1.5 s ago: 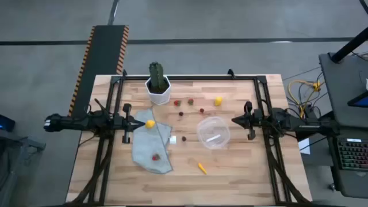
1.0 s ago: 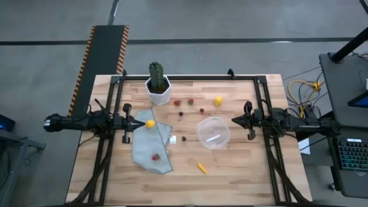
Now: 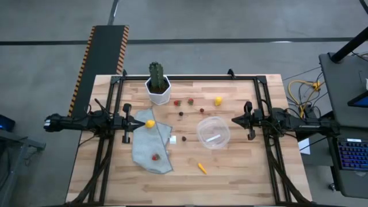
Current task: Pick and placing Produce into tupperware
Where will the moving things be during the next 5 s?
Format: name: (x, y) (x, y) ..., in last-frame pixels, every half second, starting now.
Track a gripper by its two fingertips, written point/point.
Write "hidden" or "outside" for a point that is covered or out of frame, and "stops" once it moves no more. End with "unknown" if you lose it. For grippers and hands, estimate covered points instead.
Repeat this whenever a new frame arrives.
robot's left gripper: (145, 124)/(145, 124) (145, 124)/(145, 124) (145, 124)/(145, 124) (145, 124)/(145, 124) (145, 124)/(145, 124) (144, 122)/(144, 122) (145, 115)/(145, 115) (145, 111)/(146, 113) stops
robot's right gripper: (231, 120)/(231, 120) (231, 120)/(231, 120) (231, 120)/(231, 120) (231, 120)/(231, 120) (231, 120)/(231, 120) (232, 117)/(232, 117) (232, 105)/(235, 100) (221, 87)/(226, 82) (216, 88)/(222, 83) (214, 95)/(221, 93) (213, 97)/(221, 96)

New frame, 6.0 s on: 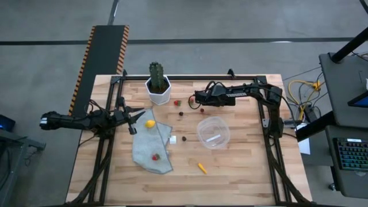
yellow lemon: hidden hidden hidden hidden hidden hidden (219, 101) (220, 108) (220, 115) (220, 121) hidden
robot's right gripper: (215, 100)/(223, 100) (215, 99)/(223, 99) (216, 100)/(224, 100) (217, 99)/(223, 99) (216, 99)/(222, 98) (212, 96)/(218, 94) (214, 101)/(219, 95) (217, 113)/(220, 106) (219, 120)/(222, 113) (217, 124)/(220, 118) (215, 126)/(218, 119)

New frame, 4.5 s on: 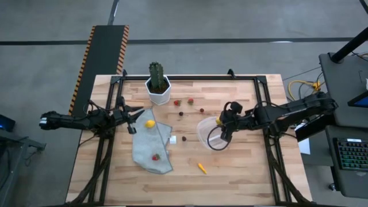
robot's right gripper: (217, 124)/(220, 118) (215, 126)/(218, 119) (214, 127)/(216, 121) (213, 130)/(215, 124) (213, 130)/(214, 124) (212, 131)/(215, 123) (211, 128)/(214, 119) (213, 127)/(215, 118) (217, 141)/(218, 132) (215, 165)/(215, 155) (204, 175)/(207, 166)

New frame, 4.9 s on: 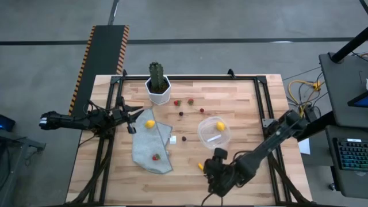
robot's right gripper: (205, 175)/(207, 165) (200, 172)/(205, 165) (199, 170)/(205, 163) (201, 169)/(206, 163) (201, 170)/(206, 165) (203, 170)/(204, 169) (201, 171)/(201, 171) (200, 162)/(200, 162) (206, 142)/(206, 142) (214, 123)/(214, 123) (217, 126)/(217, 126)

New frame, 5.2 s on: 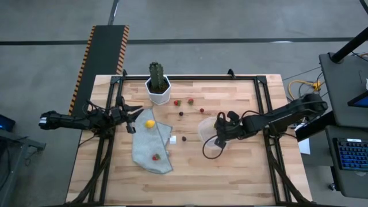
robot's right gripper: (217, 128)/(217, 128) (218, 133)/(218, 133) (220, 135)/(220, 135) (220, 135)/(220, 134) (220, 136)/(221, 133) (213, 119)/(214, 117) (203, 109)/(204, 103) (197, 110)/(197, 104) (195, 112)/(196, 107) (196, 113)/(196, 108) (197, 111)/(197, 111)

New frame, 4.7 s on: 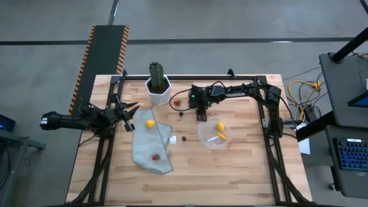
robot's right gripper: (196, 112)/(196, 109) (197, 111)/(197, 111) (197, 109)/(197, 109) (200, 104)/(200, 104) (211, 115)/(211, 115) (211, 127)/(211, 127) (211, 131)/(211, 131) (211, 132)/(211, 132) (211, 133)/(211, 133) (210, 134)/(210, 131) (201, 125)/(202, 120)

